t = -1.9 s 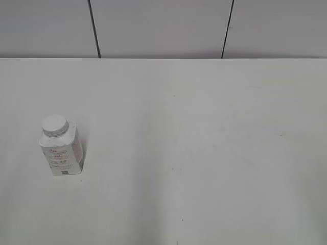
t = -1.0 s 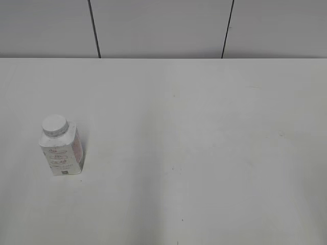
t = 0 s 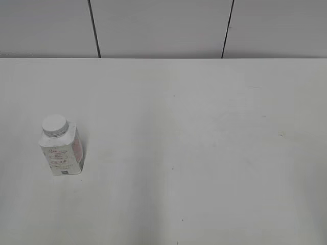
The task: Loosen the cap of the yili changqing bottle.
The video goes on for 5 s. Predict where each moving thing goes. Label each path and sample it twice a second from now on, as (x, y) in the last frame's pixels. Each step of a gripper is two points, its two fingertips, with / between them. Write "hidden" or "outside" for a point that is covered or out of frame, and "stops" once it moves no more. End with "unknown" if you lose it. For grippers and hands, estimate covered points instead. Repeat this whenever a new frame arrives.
robot's left gripper: outside outside outside outside outside outside (6, 112)/(27, 121) (30, 141)/(54, 155) (42, 146)/(64, 160) (59, 144)/(77, 159) (64, 140)/(80, 154)

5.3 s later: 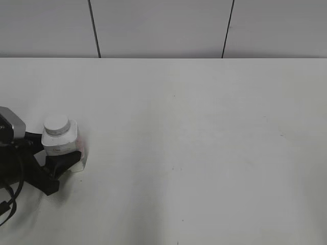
white Yili Changqing bottle: (64, 145) (74, 146) (90, 128) (116, 128) (142, 128) (141, 131) (140, 134) (140, 142) (140, 146) stops
white screw cap: (57, 124) (68, 124) (82, 107) (110, 106) (137, 105) (137, 108) (137, 111) (138, 119) (139, 123) stops
robot's left gripper: (66, 141)/(79, 154) (77, 140)/(88, 155) (94, 123)/(102, 139) (142, 114)/(150, 132) (147, 123)/(155, 140) (147, 124)/(155, 141) (145, 128)/(153, 145) (143, 139)/(150, 156) (144, 139)/(151, 156) stops
robot's right gripper: outside outside outside outside outside outside outside (300, 108)/(316, 93) (213, 108)/(223, 89) (157, 106)/(170, 88) (131, 118)/(148, 101)

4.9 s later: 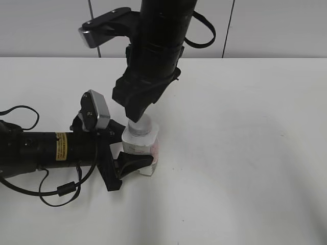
robot's right gripper: (134, 118)/(150, 102) (130, 126)/(148, 108) (130, 129)/(148, 111) (134, 134)/(150, 116) (136, 133)/(148, 120) (142, 135)/(142, 118) (143, 135)/(141, 117) (128, 126)/(131, 104) (125, 120)/(144, 103) (125, 119)/(152, 110) (127, 122)/(152, 113)

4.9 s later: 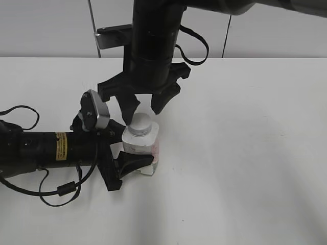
robot's right gripper: (127, 121)/(153, 112) (127, 124)/(152, 115) (130, 127)/(150, 120) (134, 131)/(146, 117) (138, 134)/(136, 117) (139, 134)/(135, 117) (139, 134)/(135, 117) (133, 137)/(130, 113) (130, 117)/(140, 95) (125, 108)/(154, 100) (128, 119)/(156, 110)

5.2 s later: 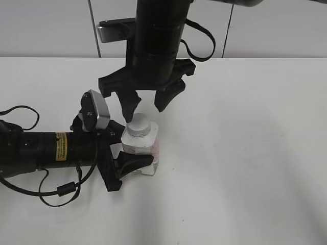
white screw cap: (138, 123) (138, 123) (138, 123) (139, 123) (139, 123) (139, 123) (139, 123) (139, 122) (135, 111) (168, 86) (207, 58)
robot's right gripper: (128, 119)/(156, 110) (123, 123)/(152, 112) (123, 124)/(151, 112) (125, 132)/(152, 119) (131, 129)/(150, 120) (134, 132)/(146, 117) (143, 133)/(138, 115) (143, 132)/(138, 114) (140, 122)/(137, 104) (135, 88)/(145, 72) (185, 44)/(202, 35)

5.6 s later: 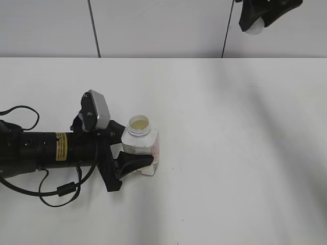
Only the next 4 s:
white Yili Changqing bottle: (141, 147) (141, 144) (140, 137) (136, 126) (131, 121) (128, 121) (130, 125) (133, 128) (133, 129)
white screw cap: (253, 26) (276, 70) (281, 113) (270, 137) (265, 137) (263, 140) (262, 145) stops
robot's left gripper: (146, 141)/(152, 158) (146, 140)/(153, 157) (145, 133)/(153, 148) (141, 125)/(150, 139) (131, 115)/(142, 127) (130, 116)/(141, 128) (134, 124)/(144, 136) (136, 126)/(147, 141) (115, 136)/(128, 152)
robot's right gripper: (243, 30)/(261, 25) (273, 65)/(292, 62) (265, 119)/(283, 118) (261, 136)/(279, 136) (256, 134)/(273, 135) (254, 144)/(271, 144) (255, 141)/(272, 141) (251, 144)/(277, 143) (253, 149)/(279, 148)

